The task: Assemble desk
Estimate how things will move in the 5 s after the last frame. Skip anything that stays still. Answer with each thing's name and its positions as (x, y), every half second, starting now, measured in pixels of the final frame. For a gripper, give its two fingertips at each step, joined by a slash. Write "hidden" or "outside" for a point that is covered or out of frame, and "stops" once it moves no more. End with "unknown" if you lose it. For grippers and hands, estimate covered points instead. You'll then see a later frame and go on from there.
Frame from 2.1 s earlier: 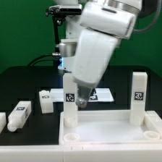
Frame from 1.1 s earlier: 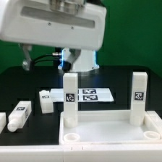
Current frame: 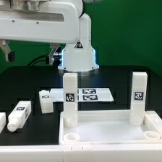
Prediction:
white table leg: (46, 101) (46, 101) (46, 101) (46, 101) (46, 101) (46, 101) (46, 101) (46, 101) (46, 101) (45, 101) (54, 94)
gripper: (14, 61)/(45, 63) (13, 69)/(40, 68) (16, 70)/(42, 69) (28, 80)/(53, 80) (28, 88)/(50, 88) (31, 88)/(53, 89) (32, 92)/(53, 93) (35, 95)/(56, 96) (35, 96)/(56, 97) (41, 96)/(50, 97) (52, 89)/(60, 91)

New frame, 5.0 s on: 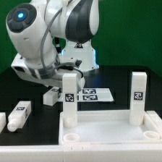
white table leg: (54, 94) (52, 95) (50, 95) (50, 95) (50, 95) (50, 95) (50, 95) (49, 95) stops
gripper: (52, 89)/(60, 91) (50, 90)/(58, 92) (44, 88)/(59, 92) (35, 81)/(52, 85) (30, 85)/(48, 89) (29, 89)/(47, 93) (33, 91)/(48, 95) (39, 93)/(41, 94) (32, 77)/(32, 77) (30, 76)/(34, 77) (30, 79)/(46, 82)

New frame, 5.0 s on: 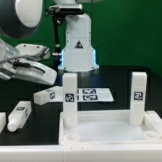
white table leg: (49, 95) (49, 95) (49, 95) (50, 96) (43, 79) (33, 75) (24, 68) (27, 63) (89, 68) (108, 68) (122, 68)
gripper: (30, 79)/(46, 82) (34, 87)/(47, 92) (40, 93)/(54, 98) (43, 94)/(51, 97) (32, 78)/(39, 79) (25, 73)/(33, 73) (15, 62)/(25, 61) (18, 52)/(30, 51) (81, 52)/(95, 51) (103, 52)/(119, 52) (115, 51)/(131, 51)

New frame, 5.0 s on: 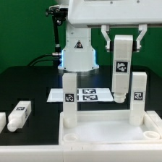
white table leg: (122, 68) (154, 83) (154, 92) (154, 98) (156, 104) (160, 104) (157, 103) (155, 104) (154, 106) (153, 108) (154, 109)
gripper: (115, 51)/(131, 51) (146, 66)/(161, 66) (147, 73)/outside (148, 83)/outside (151, 86)/outside (156, 88)/outside (152, 85)/outside (150, 87)/outside (148, 92)/outside (142, 92)/outside (136, 84)/outside

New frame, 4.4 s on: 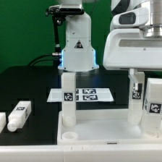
white table leg: (153, 108) (154, 109) (155, 109) (155, 109) (155, 110) (155, 110) (156, 110) (156, 111) (156, 111) (155, 111) (154, 111)
gripper: (146, 92)/outside (136, 85)/outside (135, 85)/outside (141, 85)/outside (146, 86)/(161, 89) (153, 87)/(161, 89) (158, 87)/(161, 89) (150, 84)/outside (145, 85)/outside (140, 90)/outside (147, 91)/outside

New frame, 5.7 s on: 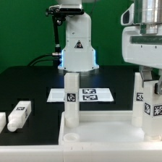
gripper: (150, 90)/(159, 93) (154, 90)/(157, 93) (160, 89)/outside (151, 89)/outside (138, 91)/outside (142, 89)/outside (147, 89)/(158, 91) (151, 88)/(157, 91) (152, 88)/(157, 91) (149, 86)/outside (142, 92)/outside

